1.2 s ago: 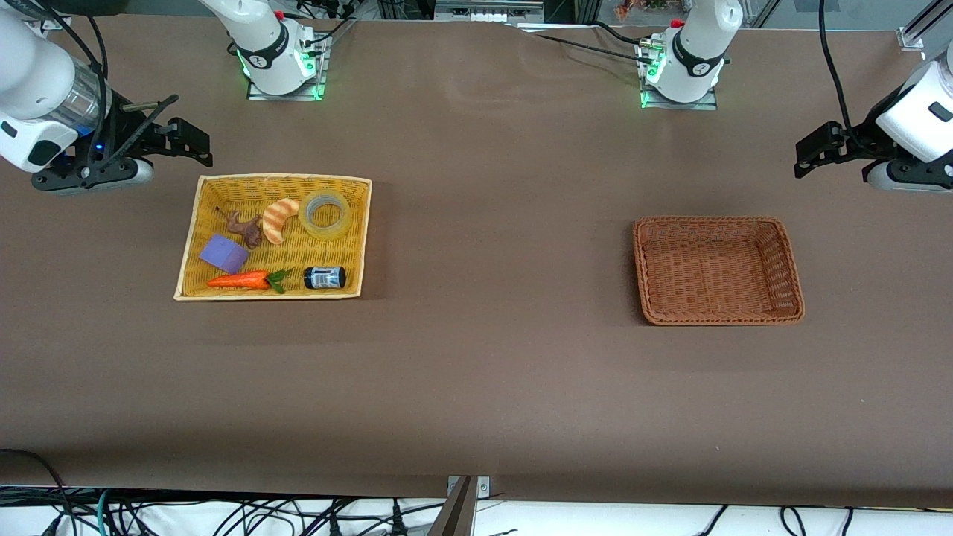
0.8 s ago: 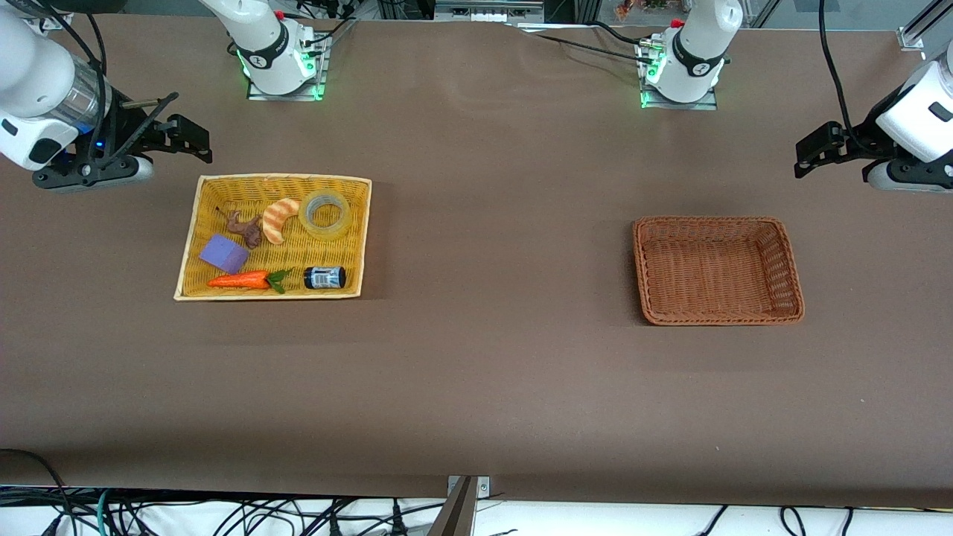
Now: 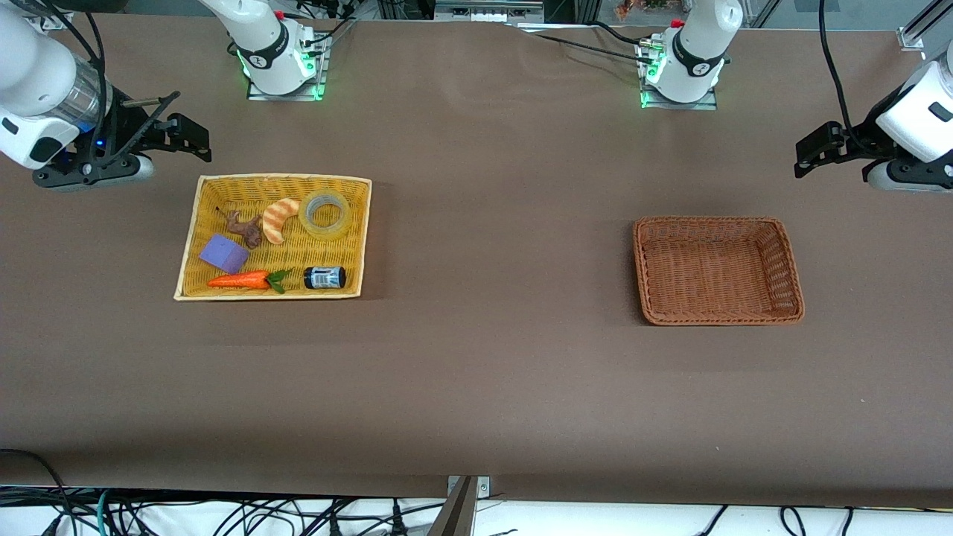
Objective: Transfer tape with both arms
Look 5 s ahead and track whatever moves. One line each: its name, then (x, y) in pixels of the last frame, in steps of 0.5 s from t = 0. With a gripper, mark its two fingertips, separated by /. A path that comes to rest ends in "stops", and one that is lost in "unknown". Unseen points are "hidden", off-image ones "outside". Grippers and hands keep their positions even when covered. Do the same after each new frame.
yellow tape roll: (325, 214) (325, 214) (325, 214) (325, 214) (325, 214) (325, 214) (325, 214) (324, 219) (393, 216) (496, 213) (528, 221)
robot's right gripper: (153, 166)/(208, 157) (153, 165)/(207, 157) (153, 165)/(207, 157) (213, 217)/(260, 208) (267, 221)/(305, 213) (276, 218)/(313, 211) (290, 218)/(311, 214) (294, 223)/(303, 222) (342, 223)/(351, 222) (467, 211)/(476, 211) (507, 217)/(515, 218)

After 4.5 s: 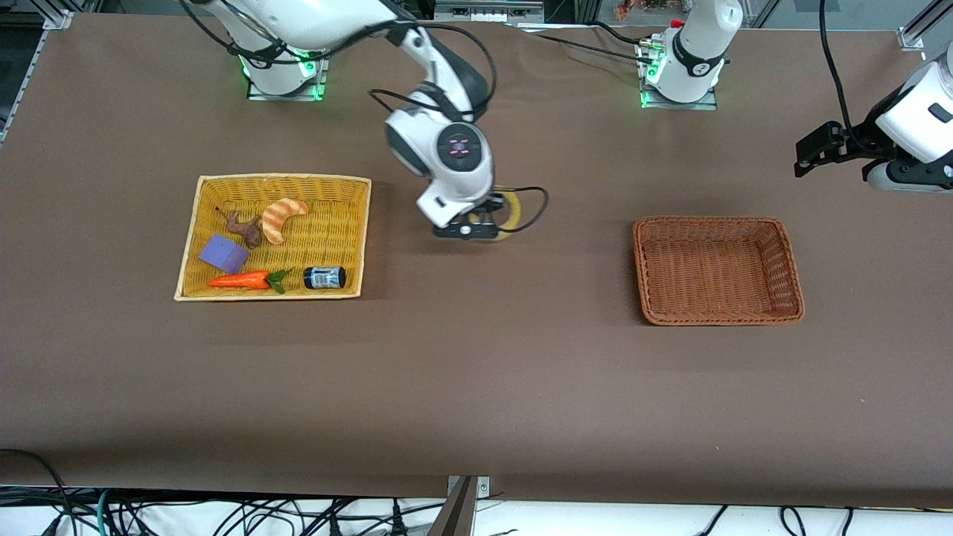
yellow tape roll: (496, 213) (527, 221) (529, 222) (529, 222) (529, 222) (529, 222) (529, 222) (539, 227) (586, 239) (709, 258) (713, 273)
robot's left gripper: (799, 170)/(861, 174) (799, 170)/(861, 174) (796, 169)/(857, 174) (729, 160)/(783, 172) (590, 211)/(631, 231) (541, 206)/(574, 228) (534, 221)/(563, 243) (539, 234)/(548, 240) (606, 242)/(615, 247) (728, 267)/(738, 272) (718, 281)/(732, 290)
robot's right gripper: (465, 211)/(474, 211) (507, 217)/(515, 218) (486, 224)/(516, 230) (330, 211)/(381, 214) (153, 192)/(209, 182) (145, 193)/(200, 181) stops

